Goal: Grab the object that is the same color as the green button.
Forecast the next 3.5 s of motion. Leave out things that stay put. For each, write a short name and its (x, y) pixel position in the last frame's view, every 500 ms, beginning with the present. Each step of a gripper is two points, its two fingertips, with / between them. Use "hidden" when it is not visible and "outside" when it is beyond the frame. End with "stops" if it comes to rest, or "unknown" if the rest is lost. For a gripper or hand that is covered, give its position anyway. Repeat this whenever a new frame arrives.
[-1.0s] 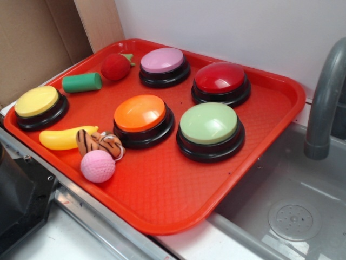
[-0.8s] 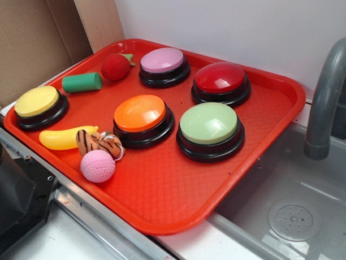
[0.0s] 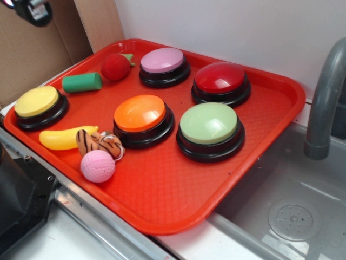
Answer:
green cylinder: (82, 83) (82, 83) (82, 83) (81, 83) (80, 82) (79, 77) (76, 56) (95, 81)
robot's right gripper: (20, 14)/(42, 27) (58, 32)/(70, 50) (82, 58)/(90, 78) (92, 78)/(93, 97) (92, 84)/(92, 100) (86, 82)/(90, 94) (83, 62)/(98, 68) (76, 46)/(103, 54)

